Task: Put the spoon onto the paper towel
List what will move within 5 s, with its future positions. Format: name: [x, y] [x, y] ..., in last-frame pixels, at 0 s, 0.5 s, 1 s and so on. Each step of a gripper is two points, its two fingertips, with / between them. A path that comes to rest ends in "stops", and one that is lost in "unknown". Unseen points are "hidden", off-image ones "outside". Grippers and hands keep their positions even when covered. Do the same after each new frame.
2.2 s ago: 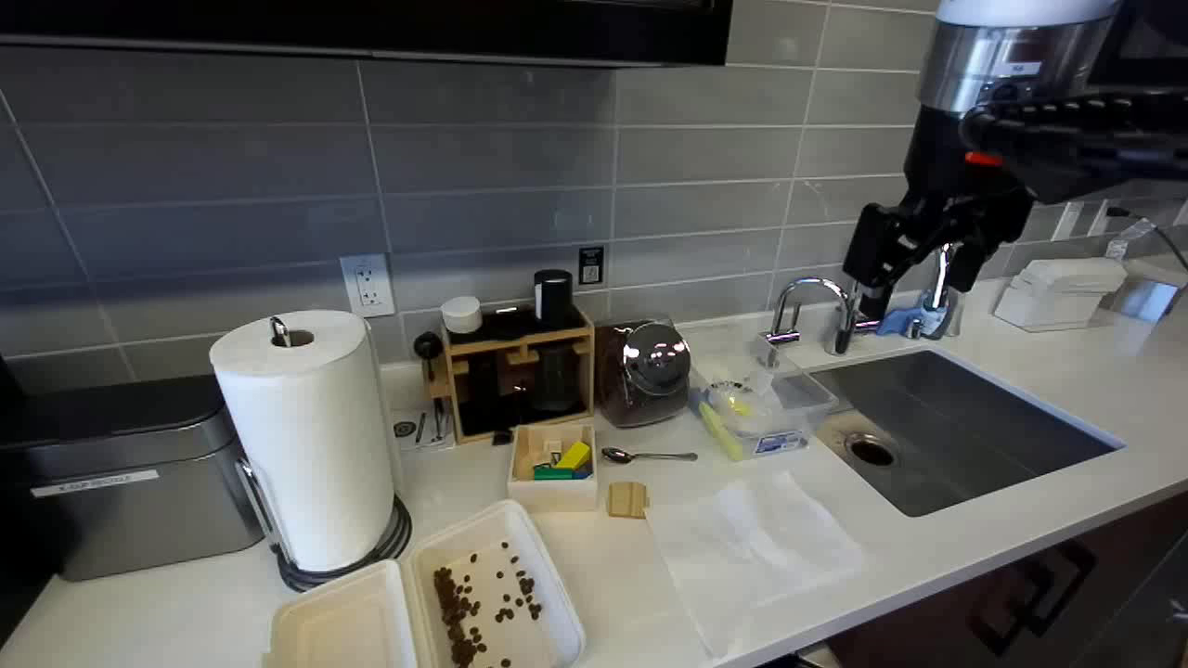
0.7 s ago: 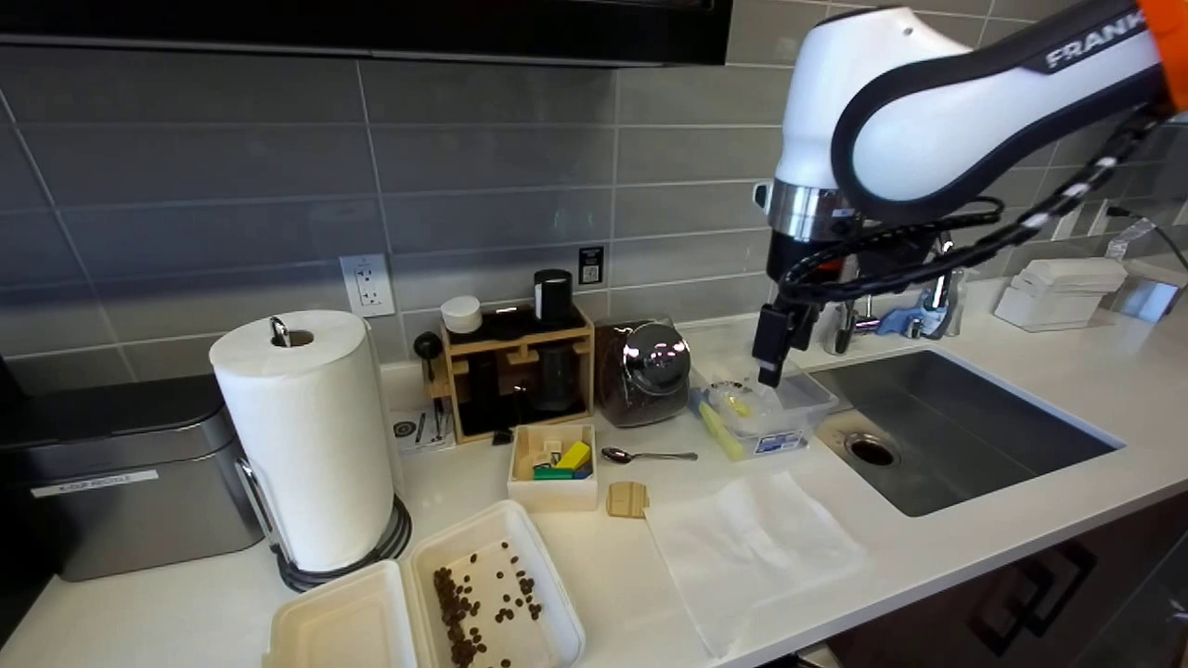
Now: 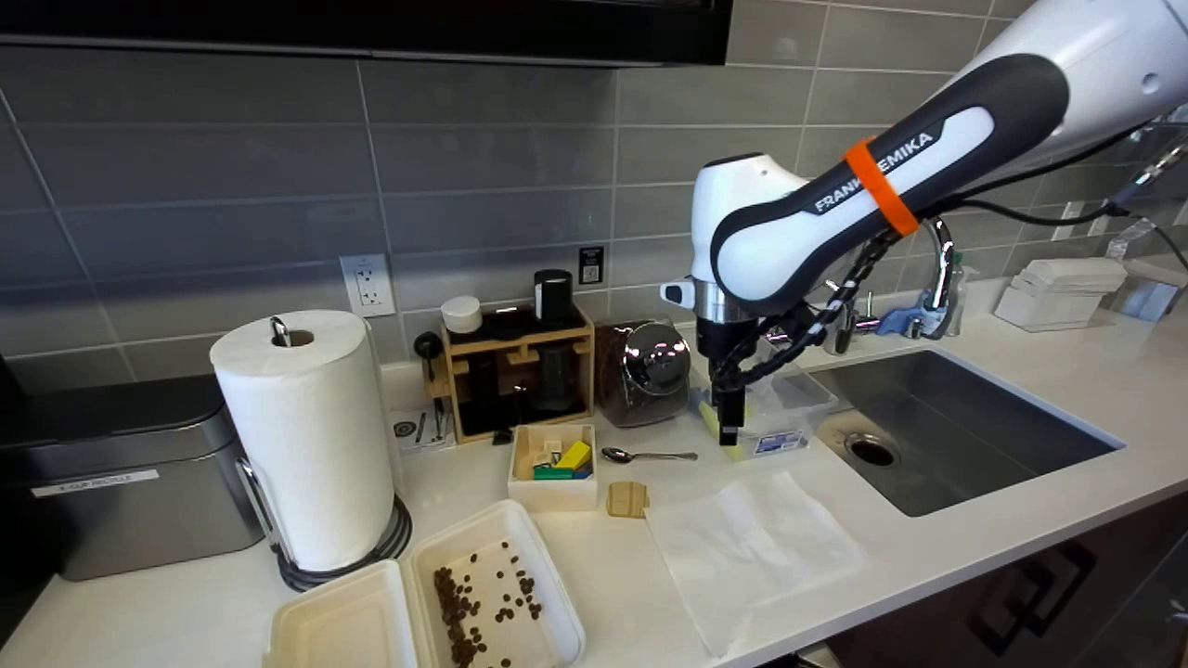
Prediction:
gripper: [721, 406]/[729, 443] [717, 405]/[726, 441] [703, 411]/[710, 448] [681, 422]/[688, 461] [664, 445]/[676, 484] [652, 441]/[662, 476] [649, 439]/[657, 470] [646, 448]/[653, 472] [649, 458]/[652, 471] stops

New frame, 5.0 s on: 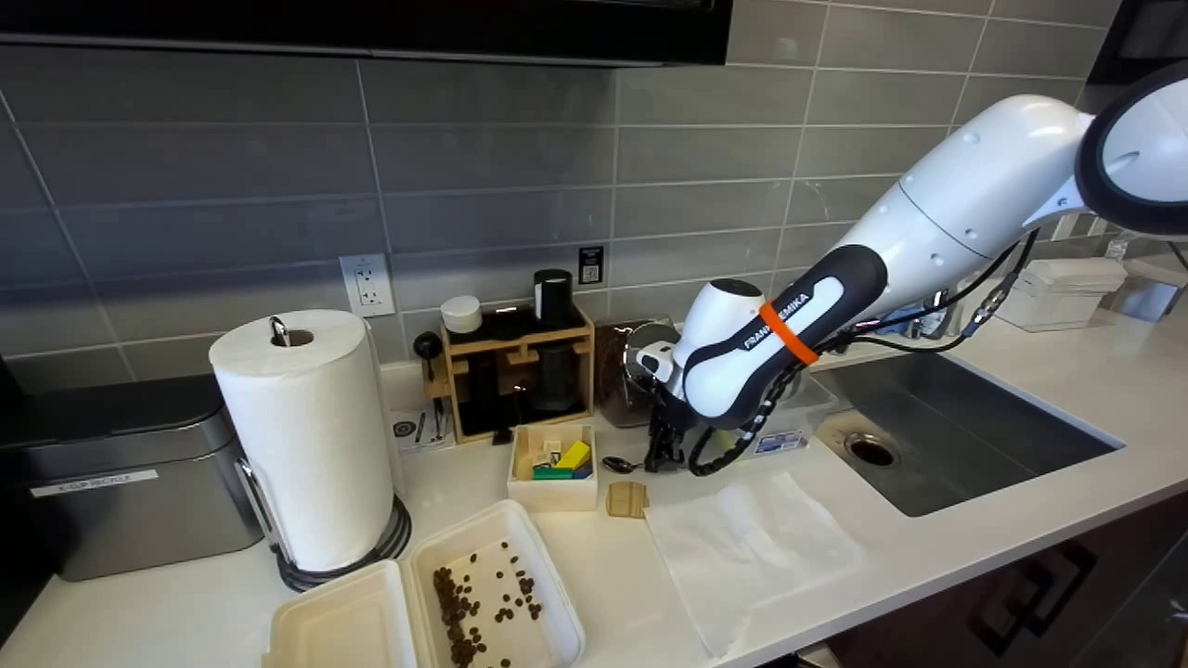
metal spoon: [650, 466] [651, 474] [655, 464] [675, 451] [715, 470] [743, 484] [745, 488] [747, 509] [747, 528] stops
gripper: [651, 466]/[652, 473] [653, 475]/[655, 480] [653, 463]/[654, 467] [676, 449]/[676, 452] [715, 471]/[717, 474] [746, 485]/[749, 488] [747, 491]/[749, 494] [753, 522]/[757, 525] [750, 528]/[754, 531] [741, 533]/[752, 543] [719, 496]/[749, 528]

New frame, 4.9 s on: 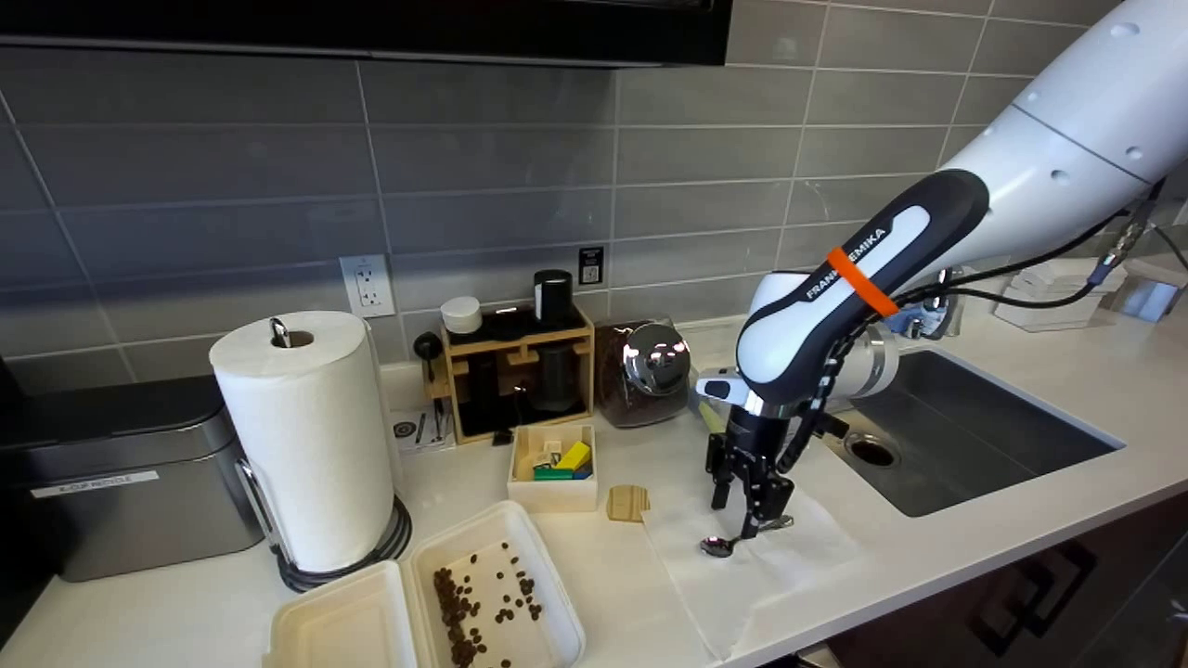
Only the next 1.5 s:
gripper: [721, 510]/[748, 536] [734, 471]/[757, 508] [792, 440]/[800, 479] [847, 397]/[844, 440]

